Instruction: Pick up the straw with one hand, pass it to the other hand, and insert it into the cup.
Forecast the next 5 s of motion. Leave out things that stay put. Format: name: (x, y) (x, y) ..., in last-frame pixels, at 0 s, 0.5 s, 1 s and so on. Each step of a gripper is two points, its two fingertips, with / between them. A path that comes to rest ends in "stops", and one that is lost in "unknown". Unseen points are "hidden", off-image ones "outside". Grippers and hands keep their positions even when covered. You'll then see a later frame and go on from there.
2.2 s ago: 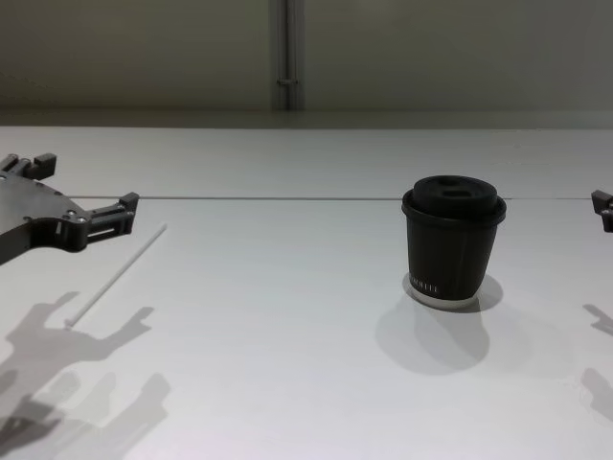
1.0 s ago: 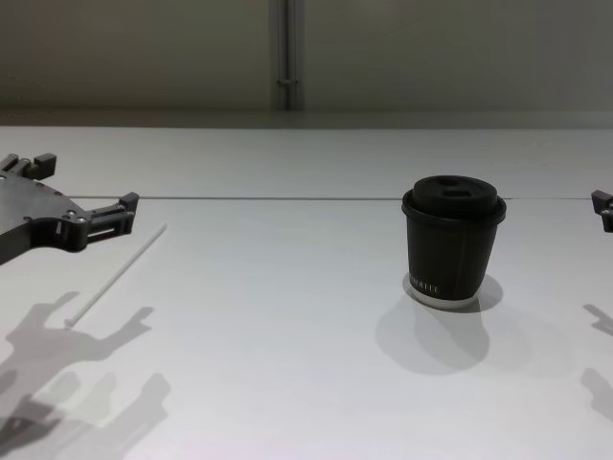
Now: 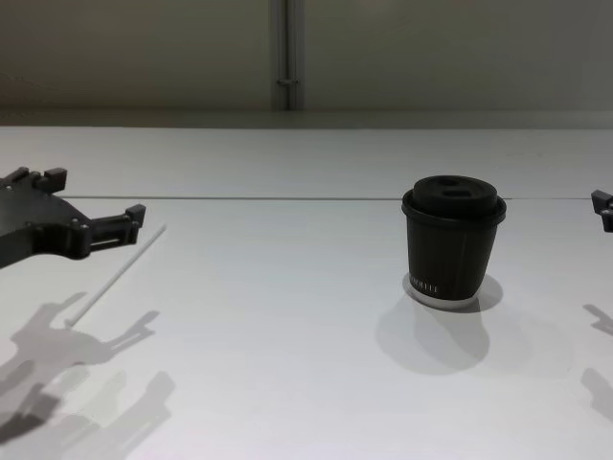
left gripper: (139, 213)/(60, 177) (138, 236)/(60, 210) (141, 255)/(66, 233) (141, 268)/(67, 250) (141, 277)/(68, 262) (141, 282)/(69, 268) (141, 282)/(69, 268) (132, 281)/(76, 271) (129, 281)/(83, 273) (119, 283)/(97, 278) (113, 281)/(107, 279)

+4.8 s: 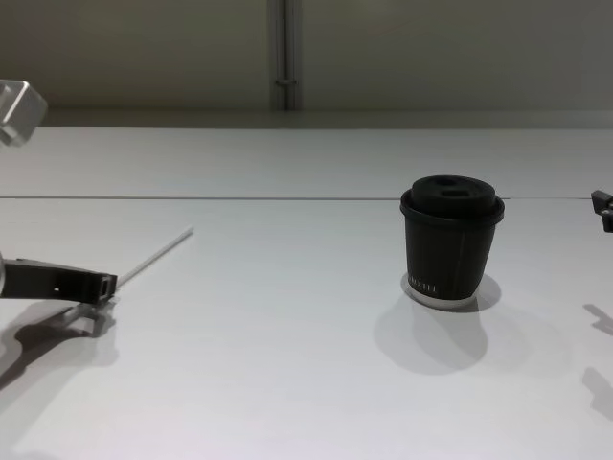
white straw: (127, 275) (125, 265) (132, 196) (174, 154) (216, 111) (266, 81) (315, 76) (375, 91) (418, 110) stops
left gripper: (113, 286)/(107, 283) (113, 275)/(107, 272) (117, 213)/(110, 210) (161, 167)/(155, 164) (206, 121)/(200, 118) (256, 92)/(250, 88) (306, 86)/(298, 82) (366, 97)/(358, 93) (407, 114)/(398, 108) stops

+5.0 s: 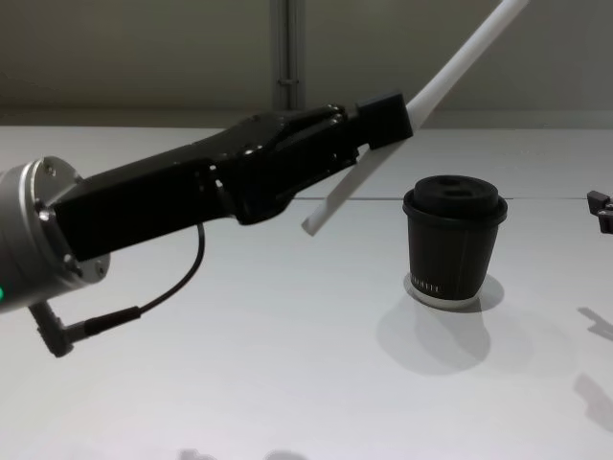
right gripper: (593, 200)/(611, 163) (587, 201)/(611, 161) (585, 182)/(611, 147) (574, 153)/(599, 125) (570, 121)/(575, 99) (577, 82)/(558, 70) (581, 40)/(549, 37) (566, 5)/(526, 11) (533, 0)/(493, 1) (529, 0)/(489, 0) (525, 0)/(484, 4)

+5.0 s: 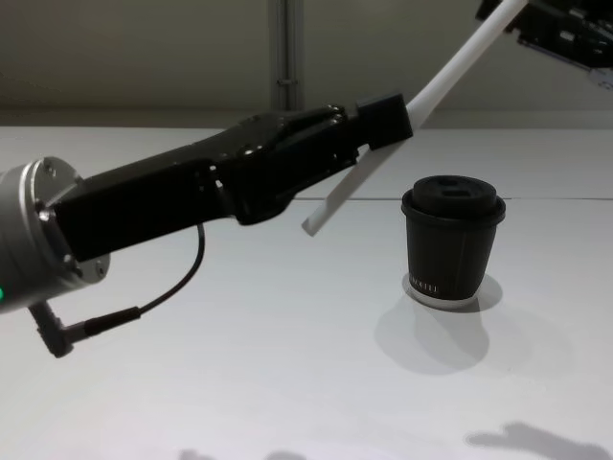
white straw: (417, 112) (417, 112) (417, 112) (417, 112) (418, 112) (418, 111) (419, 111) (420, 111) (421, 111) (450, 96) (486, 78)
left gripper: (406, 116)/(397, 110) (406, 116)/(397, 110) (406, 116)/(397, 110) (406, 116)/(397, 110) (406, 116)/(397, 110) (406, 116)/(397, 110) (412, 118)/(397, 108) (421, 121)/(396, 103) (431, 124)/(395, 99) stops
right gripper: (525, 0)/(484, 4) (521, 0)/(479, 0) (515, 0)/(475, 0) (509, 0)/(480, 0) (508, 0)/(488, 0) (507, 0)/(497, 0) (507, 0)/(500, 0) (507, 0)/(500, 0) (507, 0)/(500, 0) (524, 0)/(518, 0) (547, 0)/(541, 0)

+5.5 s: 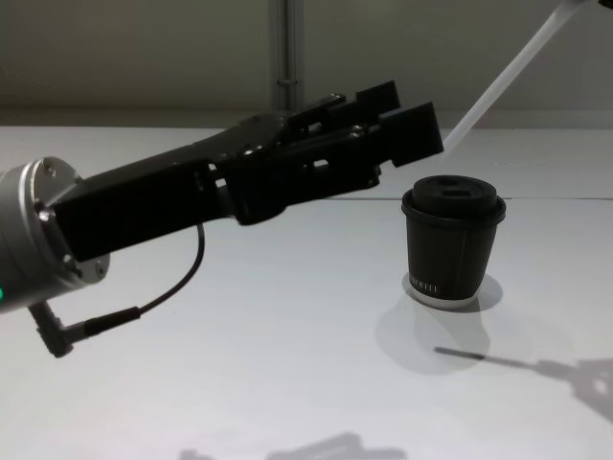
white straw: (522, 59) (535, 38) (536, 40) (538, 42) (541, 49) (545, 55) (543, 61) (532, 66) (522, 72) (510, 75) (502, 82)
right gripper: (569, 0)/(564, 0) (575, 0)/(572, 0) (570, 0)/(569, 0) (566, 0)/(567, 0) (564, 1)/(565, 0) (561, 2)/(564, 1) (554, 6)/(558, 4) (541, 14)/(546, 12) (528, 22)/(533, 20) (515, 27)/(520, 25) (504, 36)/(510, 34)

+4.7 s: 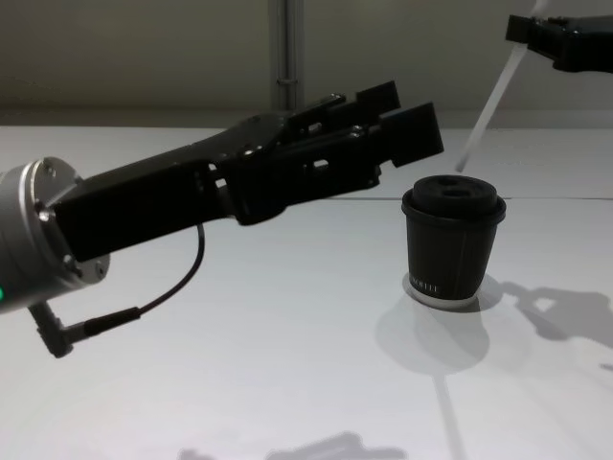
white straw: (506, 77) (499, 86) (486, 93) (484, 100) (483, 107) (479, 115) (477, 117) (471, 129) (453, 167) stops
right gripper: (510, 29)/(515, 27) (501, 41)/(507, 39) (485, 53)/(490, 51) (479, 69)/(485, 67) (474, 85)/(480, 83) (469, 98)/(475, 96) (467, 100)/(473, 98) (453, 101)/(478, 93) (446, 103)/(489, 89) (471, 100)/(524, 85) (545, 91)/(603, 80)

